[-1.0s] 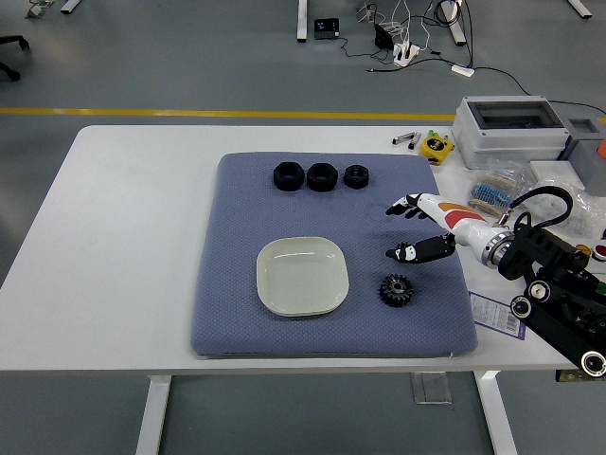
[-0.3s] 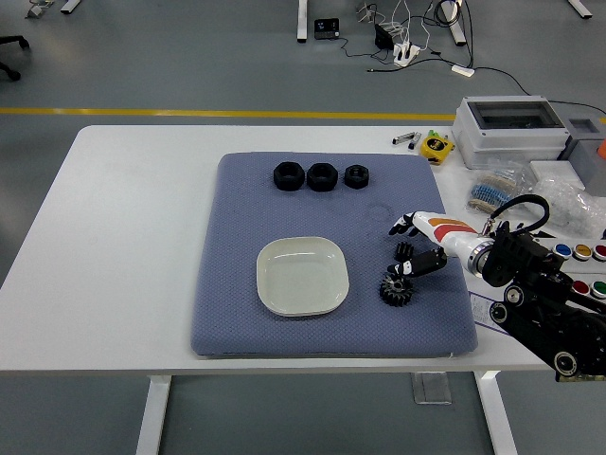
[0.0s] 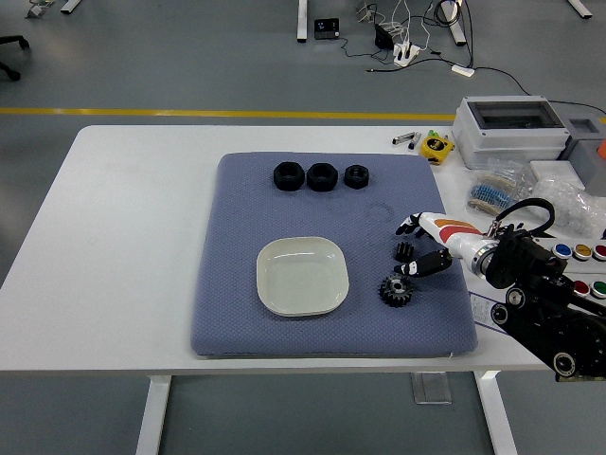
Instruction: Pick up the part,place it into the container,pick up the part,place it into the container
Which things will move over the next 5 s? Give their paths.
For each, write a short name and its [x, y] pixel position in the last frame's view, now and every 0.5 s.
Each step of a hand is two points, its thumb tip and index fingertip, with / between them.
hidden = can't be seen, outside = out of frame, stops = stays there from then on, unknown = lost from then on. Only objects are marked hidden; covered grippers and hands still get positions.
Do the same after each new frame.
small black gear: [404, 251] [404, 251] [404, 253] [404, 251] [379, 251] [320, 258] [303, 264] stops
five-fingered robot hand: [395, 269]/[397, 233] [394, 267]/[398, 240] [401, 263]/[396, 258] [399, 259]/[395, 256] [376, 259]/[371, 255] [322, 268]/[315, 263] [308, 264]/[297, 210] [334, 256]/[325, 189] [367, 287]/[353, 229] [383, 308]/[366, 257] [392, 314]/[380, 270]

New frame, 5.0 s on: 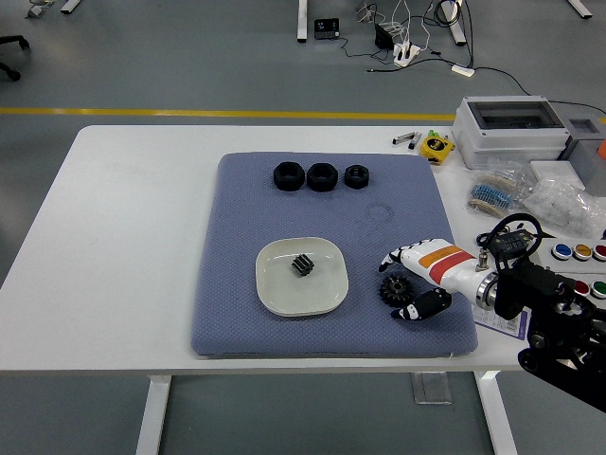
small black gear: [303, 264] [303, 264] [303, 264] [303, 264] [303, 264] [286, 271] stops
large black bevel gear: [396, 290] [400, 293] [392, 288] [356, 276] [312, 273] [279, 297] stops
five-fingered robot hand: [392, 314]/[380, 270] [393, 312]/[388, 287] [384, 307]/[380, 280] [349, 294]/[346, 261] [306, 293]/[303, 256] [293, 302]/[268, 224] [307, 253]/[295, 185] [339, 176]/[346, 136] [423, 136]/[405, 135] [439, 149]/[412, 153] [449, 145]/[420, 149]

